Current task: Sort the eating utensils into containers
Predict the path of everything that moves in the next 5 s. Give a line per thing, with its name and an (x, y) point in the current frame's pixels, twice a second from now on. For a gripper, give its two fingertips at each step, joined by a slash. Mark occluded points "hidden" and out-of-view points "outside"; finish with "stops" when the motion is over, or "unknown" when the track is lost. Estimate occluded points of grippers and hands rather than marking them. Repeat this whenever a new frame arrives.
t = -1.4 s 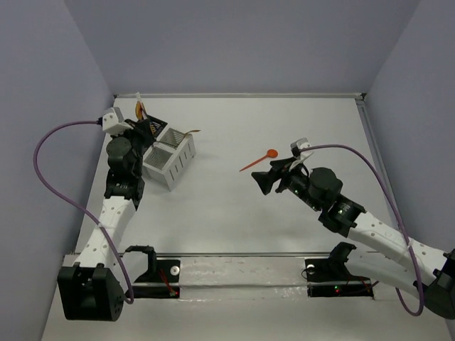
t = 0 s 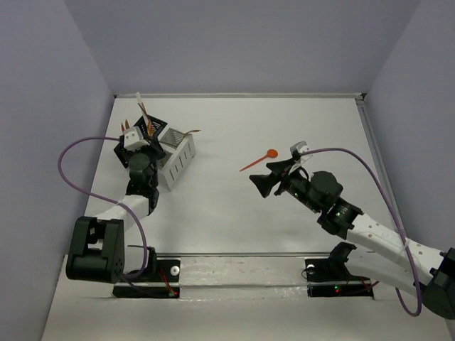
orange plastic spoon: (260, 160) (260, 160) (260, 160) (260, 160) (260, 160) (260, 160) (261, 160) (261, 166) (234, 179) (228, 184) (226, 187)
copper metal spoon: (152, 139) (157, 150) (157, 153) stops
robot's left gripper: (153, 135)/(154, 135) (151, 140)/(160, 136) (144, 131)/(165, 123) (156, 126)/(176, 121) (165, 150)/(188, 153) (169, 152)/(191, 157) (170, 153)/(192, 158) (174, 153)/(195, 158) (191, 162)/(207, 161) (205, 166)/(215, 162) (216, 165)/(218, 164)
robot's right gripper: (250, 175)/(265, 164) (249, 175)/(265, 164) (249, 174)/(265, 166) (257, 169)/(277, 168) (260, 162)/(278, 165) (257, 155)/(271, 159) (262, 157)/(266, 157) (260, 159)/(260, 159) (229, 172)/(229, 171) (220, 180)/(220, 180) (220, 180)/(220, 180)

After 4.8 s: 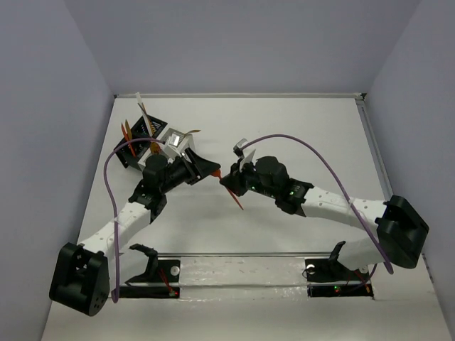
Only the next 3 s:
orange plastic spoon: (227, 187) (225, 187) (197, 155) (144, 133) (148, 148) (156, 154) (169, 160)
robot's left gripper: (212, 168)/(219, 164) (218, 164)/(219, 164) (182, 131)/(183, 130) (133, 118)/(134, 117) (141, 130)/(143, 129) (135, 134)/(154, 122) (133, 129)/(154, 123)
robot's right gripper: (220, 180)/(220, 180) (218, 182)/(221, 179) (226, 182)/(241, 169) (236, 185)/(253, 173) (237, 183)/(254, 173) (237, 184)/(254, 173) (250, 175)/(271, 165)

